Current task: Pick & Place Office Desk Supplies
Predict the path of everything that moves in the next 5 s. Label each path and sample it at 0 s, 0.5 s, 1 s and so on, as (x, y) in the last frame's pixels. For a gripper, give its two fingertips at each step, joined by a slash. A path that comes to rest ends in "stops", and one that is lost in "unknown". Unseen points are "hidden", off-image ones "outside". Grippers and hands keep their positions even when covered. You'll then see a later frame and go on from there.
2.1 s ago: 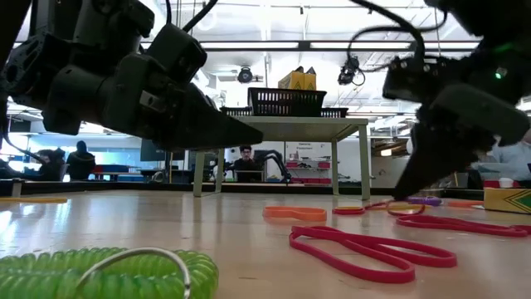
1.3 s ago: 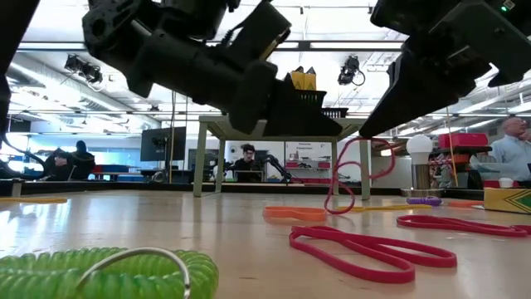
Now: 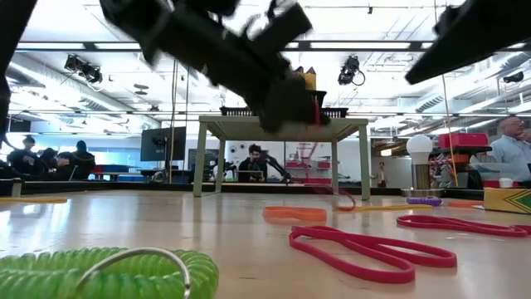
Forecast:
red rubber band: (319, 154) (246, 79) (247, 82) (243, 99) hidden hidden hidden hidden hidden hidden hidden
robot's left gripper: (326, 119)/(326, 119) (263, 46)/(263, 46) (247, 43)/(247, 43) (255, 86)/(256, 86) (249, 104)/(253, 103) (229, 91)/(234, 87) (240, 68)/(240, 64) (223, 80)/(219, 77) (221, 81)/(218, 76) (224, 92)/(223, 89) (172, 105)/(169, 103)
robot's right gripper: (412, 78)/(405, 83) (409, 145)/(409, 146) (384, 124)/(382, 124) (383, 124)/(382, 124) (383, 123)/(382, 124) (387, 98)/(387, 98) (417, 38)/(417, 38) (431, 66)/(429, 68) (431, 71)/(429, 73) stops

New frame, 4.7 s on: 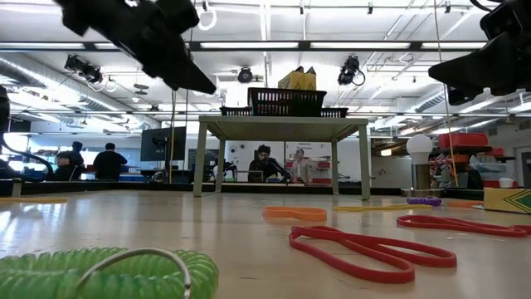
robot's left gripper: (213, 90)/(213, 89) (154, 100)/(148, 95) (117, 93)/(104, 84) (41, 146)/(28, 145) outside (3, 162)/outside (9, 175)/outside (15, 203)/outside (26, 196)/(26, 196) (17, 193)/outside outside

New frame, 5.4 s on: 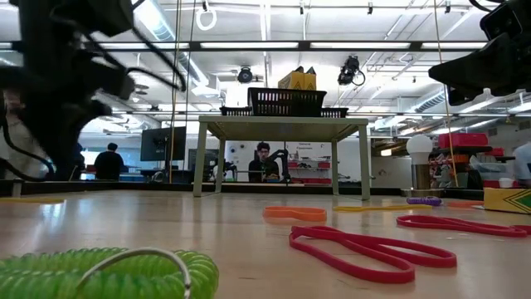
yellow rubber band: (27, 200) (28, 198) (29, 197) (42, 190) (118, 147) (189, 99) (226, 87) (240, 103) hidden hidden hidden
robot's left gripper: (63, 170)/(63, 170) (34, 173)/(16, 177) (19, 200)/(5, 205) (47, 196)/(47, 196) (139, 130)/(139, 130) (174, 66)/(174, 66) (233, 56)/(233, 56) (252, 90)/(252, 90) (249, 99)/(253, 98) (241, 96)/(243, 95) (251, 99)/(251, 99)

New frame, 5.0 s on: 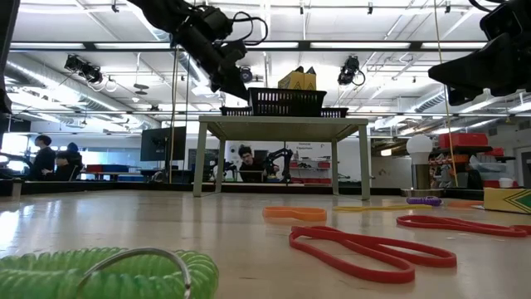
purple coil band: (424, 201) (424, 201) (424, 201) (424, 201) (424, 201) (424, 201) (424, 201) (424, 201) (424, 201) (399, 151) (362, 86)
robot's left gripper: (251, 99)/(251, 99) (251, 106)/(251, 106) (251, 82)/(251, 82) (249, 56)/(249, 56) (227, 70)/(227, 69) (226, 78)/(225, 77) stops
robot's right gripper: (431, 73)/(429, 74) (432, 73)/(429, 74) (432, 73)/(429, 74) (431, 71)/(429, 71) (433, 32)/(431, 34) (411, 72)/(410, 73) (431, 130)/(430, 132) (421, 178)/(425, 175) (413, 210)/(417, 205) (405, 167)/(405, 167) (365, 57)/(366, 57)

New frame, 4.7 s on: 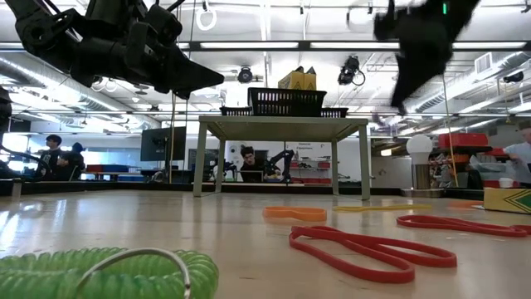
purple coil band: (388, 117) (344, 66) hidden hidden hidden hidden hidden hidden hidden hidden hidden
Crayola crayon box: hidden hidden hidden hidden hidden hidden hidden hidden (13, 86) (147, 117) (233, 151)
robot's left gripper: (223, 79)/(222, 78) (223, 77)/(223, 77) (223, 77)/(223, 77) (223, 84)/(223, 83) (185, 73)/(184, 73) outside outside outside outside (172, 82)/(172, 82) (236, 133)/(236, 133)
robot's right gripper: (393, 112)/(393, 113) (342, 63)/(344, 63) (322, 103)/(323, 103) (320, 93)/(327, 94) (352, 79)/(353, 79) (371, 85)/(371, 85) (373, 77)/(373, 78) stops

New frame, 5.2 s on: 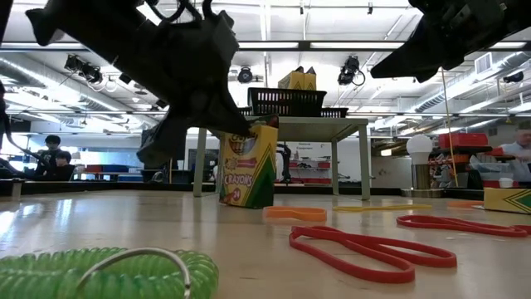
Crayola crayon box: (248, 164) (254, 164) (255, 164) (256, 164) (256, 164) (256, 164) (256, 164) (250, 158) (242, 138) (251, 56) (276, 61)
robot's left gripper: (246, 133)/(246, 133) (252, 134)/(250, 140) (253, 108)/(245, 124) (217, 71)/(208, 73) (173, 72)/(168, 69) (188, 84)/(186, 82) (189, 90)/(187, 88) (189, 90)/(187, 88) (189, 90)/(187, 88) (189, 94)/(187, 93) (189, 94)/(187, 93)
robot's right gripper: (372, 74)/(372, 74) (372, 74)/(372, 74) (372, 74)/(372, 74) (372, 74)/(372, 75) (343, 52)/(342, 53) (283, 72)/(291, 80) (260, 114)/(282, 123) (252, 135)/(271, 142) (247, 114)/(259, 121) (257, 8)/(268, 17) (279, 50)/(289, 54)

